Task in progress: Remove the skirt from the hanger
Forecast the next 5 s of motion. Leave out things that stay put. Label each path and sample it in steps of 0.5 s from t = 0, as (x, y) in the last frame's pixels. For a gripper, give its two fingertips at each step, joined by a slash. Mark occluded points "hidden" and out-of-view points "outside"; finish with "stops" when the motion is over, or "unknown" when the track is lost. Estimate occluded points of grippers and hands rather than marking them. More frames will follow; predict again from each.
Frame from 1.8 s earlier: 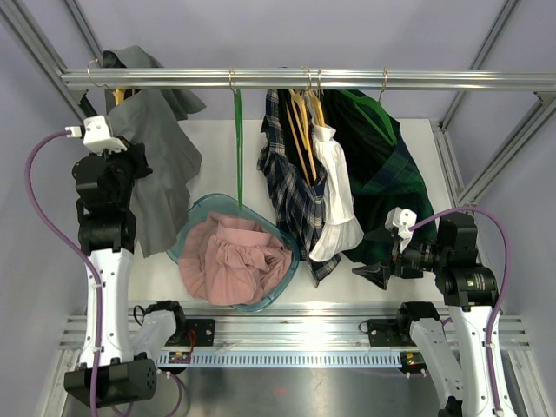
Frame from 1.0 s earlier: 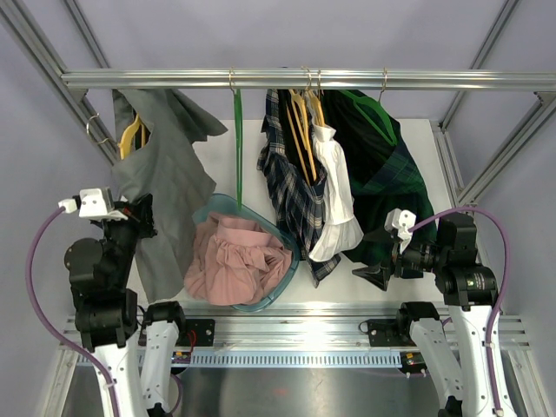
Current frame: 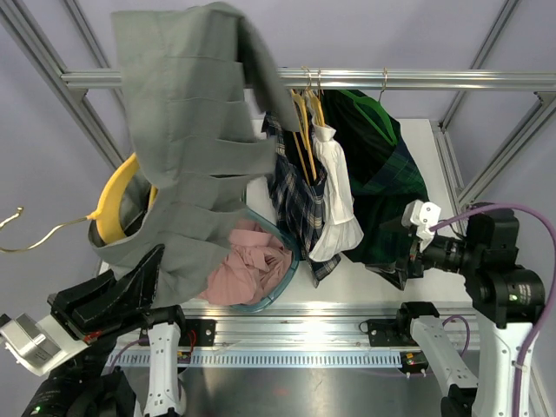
gray pleated skirt: (191, 148) (267, 135) (213, 112) (190, 94) (255, 145) (308, 229) (294, 256) (291, 256) (291, 256) (290, 257) (284, 259)
yellow hanger: (132, 187) (146, 147) (121, 81) (136, 46) (231, 109) (285, 183) (320, 242) (323, 253) (323, 254) (321, 253) (313, 250)
green hanger: hidden hidden hidden (237, 139) hidden (249, 132) (248, 135) stops
robot's left gripper: (156, 241)/(157, 242) (172, 209)/(172, 210) (140, 143)/(141, 143) (160, 98)/(160, 99) (200, 164)/(200, 165) (248, 214)/(248, 215) (282, 267)/(282, 268) (283, 259)/(284, 260) (285, 262)/(285, 263) (285, 264)/(285, 265) (263, 267)/(263, 268)
robot's right gripper: (367, 264)/(380, 226) (384, 238)/(411, 204) (383, 235)/(411, 205) (380, 238)/(406, 207) (387, 230)/(417, 201) (393, 228)/(426, 202) (377, 255)/(401, 226) (371, 251)/(394, 231) (369, 227)/(391, 213) (381, 223)/(383, 222) (382, 231)/(382, 231)

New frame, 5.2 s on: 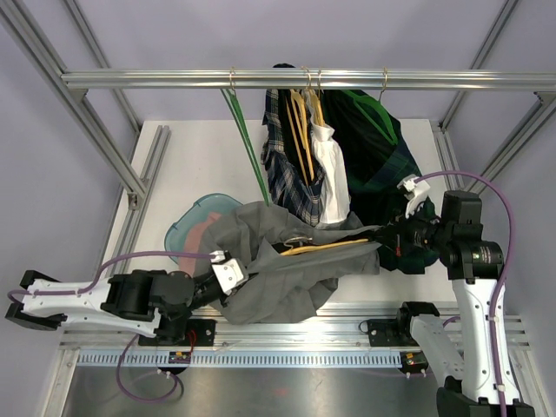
gray pleated skirt: (280, 260) (274, 262) (276, 273) (279, 277) (282, 276) (283, 275) (283, 275) (283, 275) (282, 275) (274, 275) (266, 275)
yellow hanger: (308, 248) (294, 241) (295, 225) (314, 249) (328, 255) (330, 254) (327, 247) (325, 239) (327, 239) (337, 243) (347, 248)
robot's left gripper: (255, 269)/(256, 270) (243, 263)/(243, 264) (249, 256)/(249, 257) (269, 264)/(270, 266) (294, 264)/(294, 265) (301, 261)/(301, 262) (276, 242)/(290, 273) (266, 251)/(283, 273) (264, 255)/(264, 255) (213, 255)/(213, 255) (197, 253)/(197, 253)
robot's right gripper: (377, 234)/(377, 234) (374, 238)/(387, 229) (375, 252)/(393, 230) (371, 257)/(380, 220) (362, 265)/(365, 228) (360, 250)/(360, 247) (370, 247)/(370, 247) (377, 244)/(377, 243) (378, 245)/(378, 245) (389, 249)/(389, 249) (395, 256)/(395, 256)

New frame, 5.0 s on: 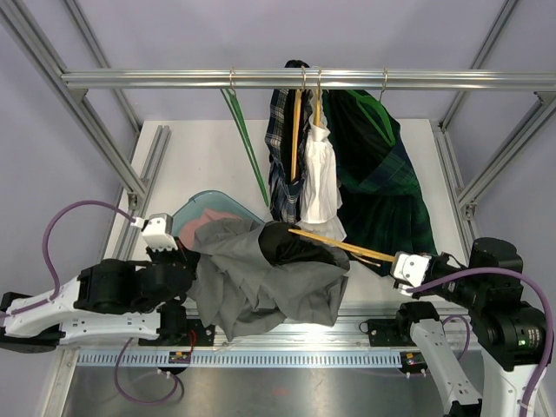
yellow hanger: (347, 248) (349, 248) (343, 250) (340, 253) (335, 253) (331, 256) (325, 254) (326, 259) (328, 263) (331, 262) (306, 216)
robot's left gripper: (197, 253)/(197, 253) (205, 251)/(221, 257) (261, 240)/(289, 263) (261, 246)/(273, 248) (231, 251)/(231, 251) (251, 253)/(254, 254) (259, 242)/(278, 277) (276, 242)/(285, 281) (287, 252)/(289, 264) (285, 262)/(285, 262) (255, 253)/(255, 254)
robot's right gripper: (396, 256)/(396, 256) (398, 261)/(399, 261) (393, 262)/(393, 261) (389, 264)/(389, 263) (390, 265)/(390, 265) (387, 266)/(387, 266) (380, 263)/(380, 263) (372, 261)/(372, 261) (367, 262)/(367, 262) (368, 270)/(369, 255) (392, 244)/(421, 206)

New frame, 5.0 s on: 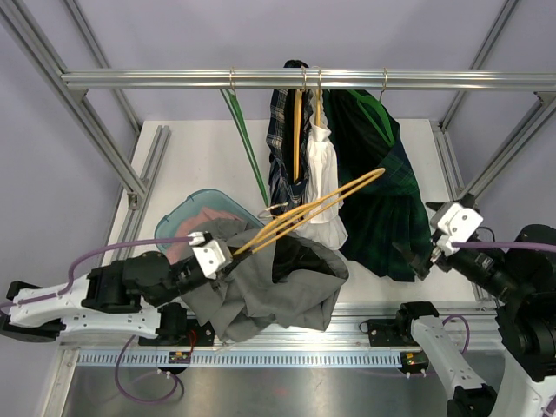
yellow hanger: (304, 212) (238, 168) (196, 171) (166, 164) (178, 153) (182, 146) (179, 136) (182, 139) (177, 131) (192, 127) (193, 131)
robot's left gripper: (252, 251)/(252, 252) (206, 224)/(207, 225) (169, 223)/(170, 224) (157, 227)/(158, 227) (170, 211)/(171, 211) (165, 209)/(166, 209) (181, 177)/(181, 177) (189, 174)/(189, 174) (183, 171)/(184, 171) (197, 161)/(197, 161) (189, 162)/(215, 158)
robot's right gripper: (395, 240)/(426, 203) (394, 224)/(427, 200) (384, 229)/(415, 207) (381, 229)/(410, 208) (378, 233)/(407, 211) (378, 235)/(406, 213) (374, 241)/(400, 217) (370, 247)/(396, 222) stops

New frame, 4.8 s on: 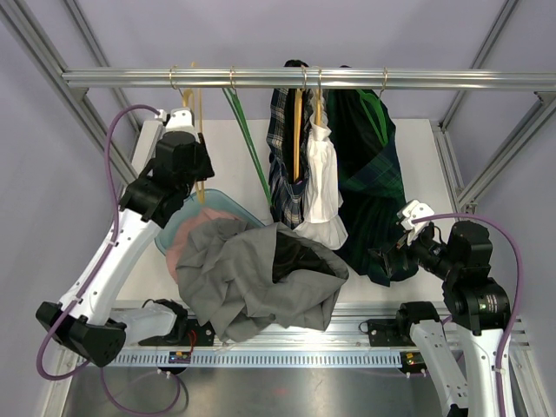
gray pleated skirt: (259, 277) (259, 277) (259, 277) (259, 277) (254, 276) (220, 257) (181, 236) (167, 214) (187, 208) (199, 211) (193, 206)
yellow hanger: (194, 129) (191, 135) (192, 136) (192, 136) (191, 136) (187, 139) (179, 140) (190, 136) (221, 136) (236, 135) (236, 132)
green hanger: (248, 137) (246, 137) (246, 137) (246, 137) (245, 137) (245, 137) (246, 137) (246, 137) (258, 136) (268, 132) (266, 131)
robot's left gripper: (198, 160)/(208, 158) (168, 173)/(204, 169) (194, 229)/(222, 239) (223, 248)/(252, 263) (232, 242)/(232, 242) (184, 196)/(184, 196) (134, 168)/(134, 168) (115, 125)/(115, 125) (175, 124)/(175, 124) (167, 129)/(167, 129) (162, 120)/(162, 120)

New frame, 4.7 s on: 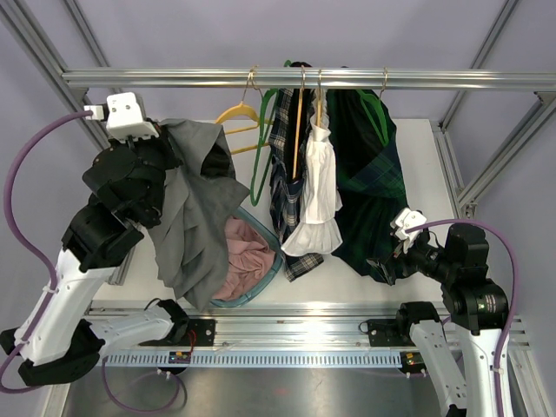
gray pleated skirt: (195, 208) (190, 204) (196, 216) (200, 231) (202, 241) (200, 243) stops
yellow hanger: (237, 133) (235, 130) (241, 131) (237, 132) (228, 125) (219, 138) (226, 138) (218, 135) (226, 139) (222, 135) (226, 137)
green hanger: (268, 130) (264, 132) (276, 121) (273, 108) (263, 109) (245, 130) (250, 127) (244, 132) (253, 126) stops
robot's left gripper: (162, 126)/(162, 126) (166, 110)/(166, 110) (184, 137)/(184, 137) (191, 188)/(191, 188) (201, 214)/(201, 214) (211, 232)/(211, 232) (226, 254)/(229, 252) (219, 253)/(241, 243) (209, 260)/(233, 249) (204, 255)/(228, 252) (185, 248)/(208, 263)
robot's right gripper: (368, 258)/(390, 230) (369, 258)/(390, 231) (369, 259)/(391, 231) (369, 259)/(391, 231) (369, 259)/(391, 231) (369, 259)/(391, 231) (369, 259)/(391, 231) (369, 259)/(391, 231) (369, 259)/(391, 231) (371, 256)/(395, 229) (375, 243)/(404, 220)

